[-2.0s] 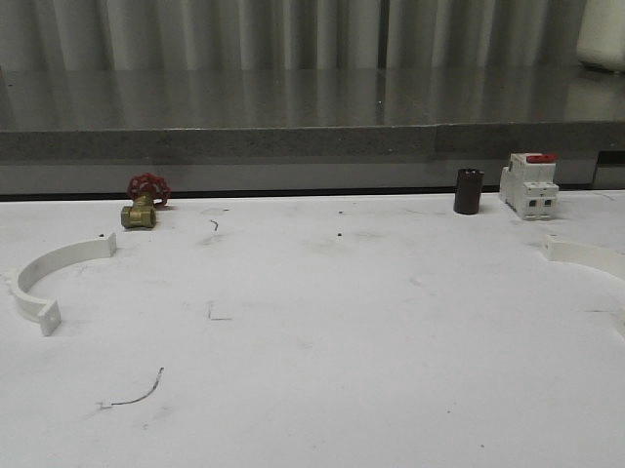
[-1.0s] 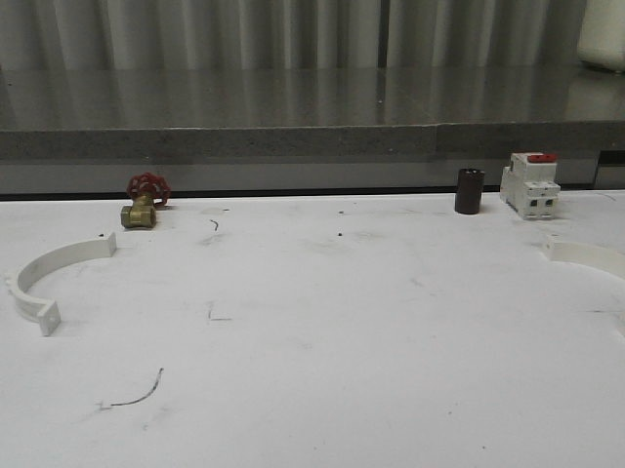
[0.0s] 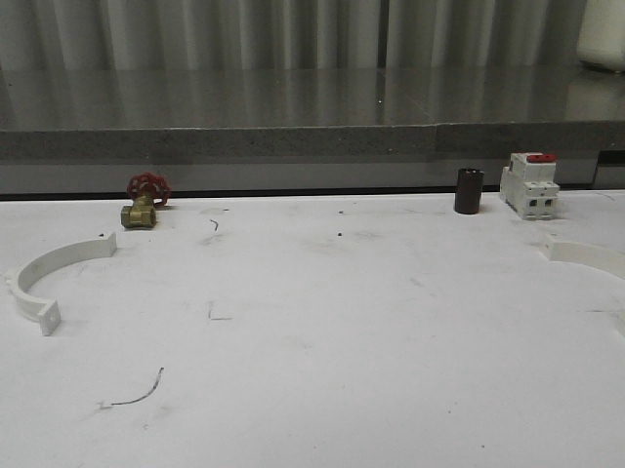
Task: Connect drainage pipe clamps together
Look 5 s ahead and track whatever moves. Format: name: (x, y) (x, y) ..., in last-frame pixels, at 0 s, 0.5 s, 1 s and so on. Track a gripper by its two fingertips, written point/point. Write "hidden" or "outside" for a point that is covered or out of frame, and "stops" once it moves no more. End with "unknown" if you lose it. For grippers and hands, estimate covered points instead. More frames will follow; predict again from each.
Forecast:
white half-ring pipe clamp: (61, 283) (61, 283) (61, 283) (61, 283) (61, 283) (61, 283) (106, 273) (182, 257) (260, 250) (271, 268) (257, 277)
robot's left gripper: outside outside outside outside outside/(25, 247) outside/(43, 292) (15, 291)/(34, 291) (90, 242)/(107, 243) (227, 260)/(244, 260) (232, 290)/(251, 288) (218, 292)/(238, 290)

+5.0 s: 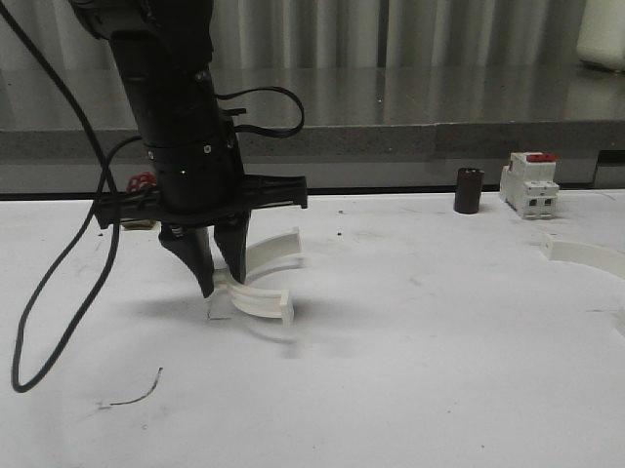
white half-ring pipe clamp: (257, 277) (255, 285) (255, 305) stops
robot's left gripper: (218, 292)/(238, 290) (215, 301)/(235, 300) (203, 303)/(242, 301) (120, 131)/(159, 143) outside outside outside stops

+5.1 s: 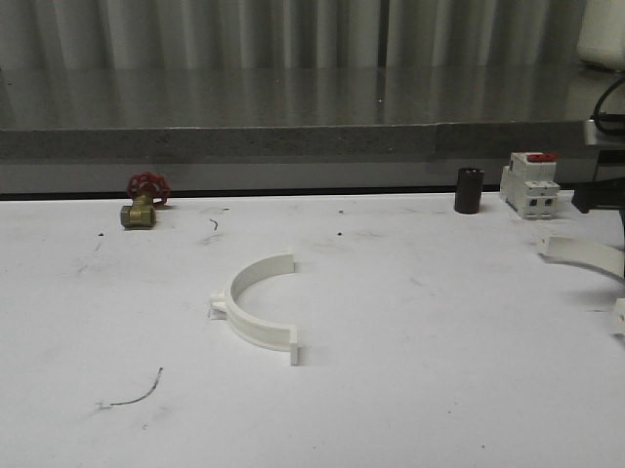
white half-ring pipe clamp: (601, 280) (489, 228) (349, 221) (348, 270) (349, 270) (345, 279) (341, 287) (339, 291) (338, 296) (337, 302) (337, 302)
robot's right gripper: outside (520, 220)/(546, 220) (369, 233)/(394, 234) (371, 275)/(395, 276) (369, 277)/(393, 279) (363, 290)/(388, 292) (359, 300)/(383, 302) (358, 300)/(383, 302) (355, 300)/(380, 303) (349, 299)/(383, 303) (346, 274)/(385, 279)

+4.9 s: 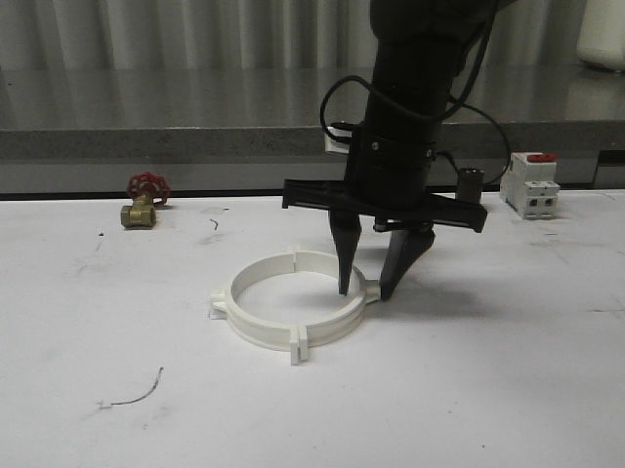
robot's right gripper: (344, 292)/(382, 297) (382, 106)/(424, 109) (557, 14)/(612, 19) outside outside outside outside outside outside outside outside

